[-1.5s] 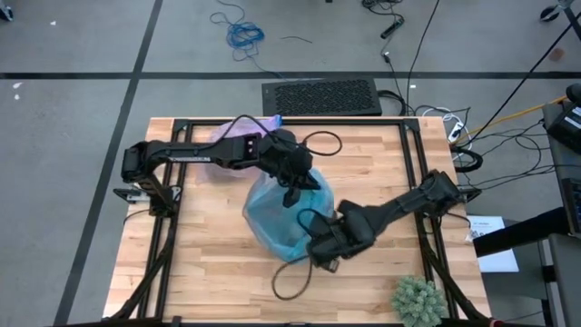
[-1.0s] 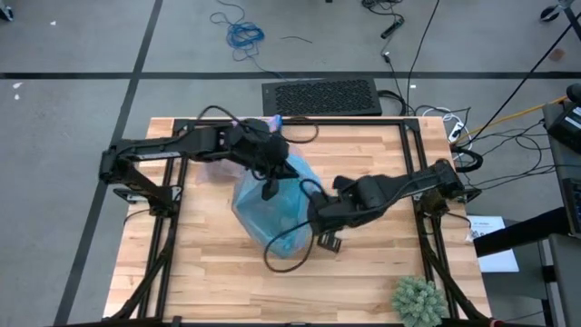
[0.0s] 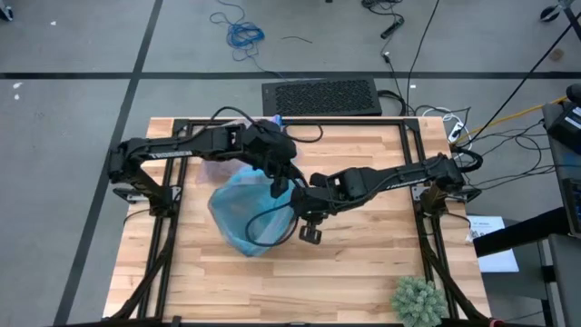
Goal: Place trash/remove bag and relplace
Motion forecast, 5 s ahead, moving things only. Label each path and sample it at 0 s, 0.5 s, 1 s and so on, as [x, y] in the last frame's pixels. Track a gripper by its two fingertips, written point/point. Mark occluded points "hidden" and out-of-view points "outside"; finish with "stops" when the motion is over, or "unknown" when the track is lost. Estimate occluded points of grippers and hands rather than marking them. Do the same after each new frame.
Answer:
blue trash bag: [253, 209] [251, 209] [249, 208] [247, 208] [244, 212] stops
small trash bin: [255, 214] [253, 215] [251, 215] [250, 215] [248, 218] stops
robot's left gripper: [302, 176]/[302, 176] [305, 180]/[305, 180] [294, 182]/[294, 182] [280, 174]/[280, 174] [285, 181]/[285, 181] [280, 190]/[280, 190] [288, 187]/[288, 187] [296, 176]/[295, 180] [296, 173]/[294, 183] [288, 166]/[286, 180] [286, 173]/[285, 186]
robot's right gripper: [301, 213]/[301, 213] [295, 218]/[294, 212] [294, 219]/[290, 205] [292, 218]/[286, 206] [288, 230]/[282, 217] [303, 226]/[297, 214] [300, 223]/[295, 209] stops

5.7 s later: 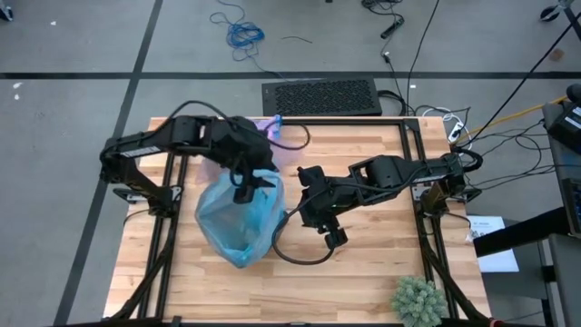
robot's left gripper: [277, 173]/[274, 187] [243, 162]/[245, 174] [233, 168]/[234, 171] [242, 171]/[242, 171] [244, 171]/[244, 171] [246, 172]/[246, 172] [246, 173]/[246, 173] [245, 173]/[246, 173] [248, 172]/[248, 172] [247, 171]/[247, 171] [248, 167]/[248, 168]
robot's right gripper: [302, 223]/[297, 209] [303, 223]/[298, 209] [292, 216]/[287, 202] [276, 207]/[269, 195] [279, 205]/[276, 200] [280, 208]/[278, 205] [282, 208]/[277, 200] [299, 223]/[299, 223] [286, 220]/[286, 220] [287, 225]/[284, 218] [296, 223]/[289, 207]

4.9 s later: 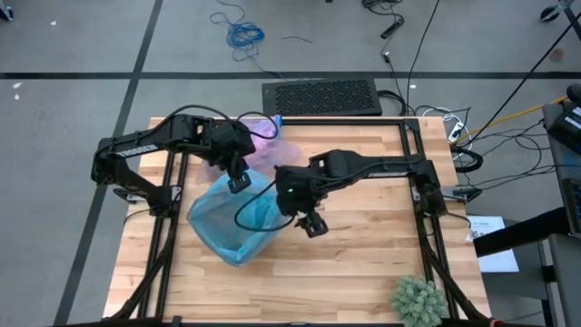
blue trash bag: [237, 217] [238, 217] [238, 217] [255, 230] [264, 237] [264, 237] [264, 237] [264, 237] [265, 238] [262, 242] [256, 244]
small trash bin: [239, 222] [239, 222] [239, 222] [256, 233] [264, 239] [264, 239] [264, 239] [264, 239] [265, 241] [263, 243] [257, 246]
robot's left gripper: [247, 167]/[248, 168] [240, 153]/[240, 153] [222, 163]/[222, 163] [252, 181]/[252, 181] [274, 170]/[274, 170] [234, 191]/[234, 191] [246, 212]/[246, 212] [267, 215]/[267, 215] [274, 222]/[274, 222] [274, 221]/[274, 221] [270, 215]/[270, 215]
robot's right gripper: [295, 225]/[288, 209] [291, 208]/[286, 193] [290, 206]/[286, 193] [297, 204]/[294, 191] [302, 208]/[297, 194] [286, 210]/[283, 195] [275, 221]/[275, 206] [278, 209]/[279, 205] [288, 194]/[288, 194] [289, 198]/[289, 198] [289, 208]/[289, 208]

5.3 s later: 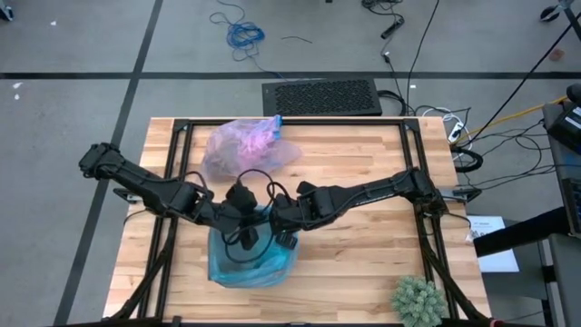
blue trash bag: [252, 246] [255, 243] [258, 239] [260, 235] [260, 232] [260, 228] [262, 227] stops
small trash bin: [253, 247] [255, 244] [257, 241] [259, 237] [259, 234] [259, 230] [261, 228] stops
robot's left gripper: [267, 217]/[267, 217] [263, 222]/[263, 222] [265, 220]/[265, 220] [268, 213]/[268, 213] [272, 208]/[272, 208] [272, 203]/[272, 203] [273, 202]/[273, 202] [275, 206]/[275, 206] [279, 201]/[279, 201] [271, 227]/[271, 227] [277, 232]/[277, 232]
robot's right gripper: [287, 214]/[287, 214] [289, 212]/[289, 212] [304, 203]/[307, 197] [299, 260]/[296, 247] [295, 263]/[294, 257] [293, 259]/[293, 258] [301, 266]/[301, 264] [302, 252]/[302, 244] [294, 232]/[294, 226] [300, 221]/[300, 216] [306, 221]/[306, 216]

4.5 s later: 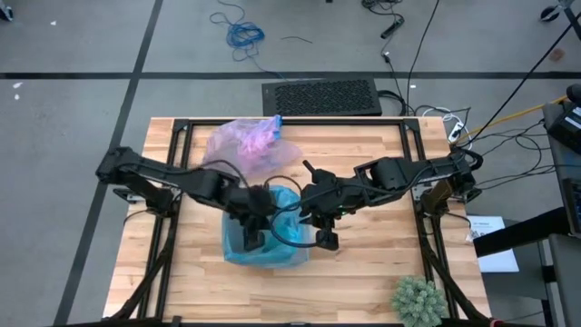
blue trash bag: [265, 227] [262, 223] [271, 215] [279, 209] [278, 210] [278, 210] [273, 209] [271, 211] [281, 212] [286, 213] [290, 216]
small trash bin: [264, 229] [261, 225] [270, 218] [278, 213] [278, 213] [278, 213] [273, 212] [271, 213] [280, 214] [285, 216] [290, 219]
robot's left gripper: [271, 227]/[271, 227] [277, 232]/[277, 232] [290, 225]/[290, 225] [298, 205]/[298, 205] [264, 190]/[264, 190] [233, 178]/[233, 179] [234, 180]/[241, 185] [240, 186]/[241, 186] [249, 187]/[249, 187] [254, 187]/[254, 187] [259, 191]/[259, 192]
robot's right gripper: [300, 221]/[300, 216] [306, 221]/[306, 216] [313, 220]/[313, 215] [320, 214]/[320, 209] [314, 211]/[314, 206] [313, 206]/[314, 201] [313, 203]/[314, 194] [314, 202]/[314, 194] [320, 195]/[324, 188] [315, 192]/[319, 187] [325, 186]/[325, 186]

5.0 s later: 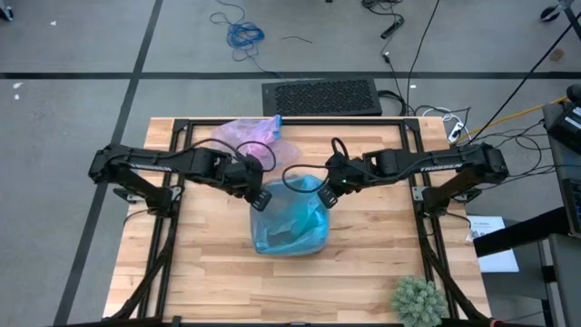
blue trash bag: [290, 216] [299, 219] [301, 220] stops
small trash bin: [290, 219] [298, 222] stops
robot's left gripper: [259, 191]/[259, 192] [265, 195]/[267, 197] [270, 188]/[276, 194] [251, 196]/[258, 201] [261, 191]/[264, 194] [265, 190]/[268, 193] [264, 192]/[267, 195] [264, 193]/[265, 194] [254, 196]/[254, 196] [254, 201]/[254, 201] [262, 206]/[262, 206]

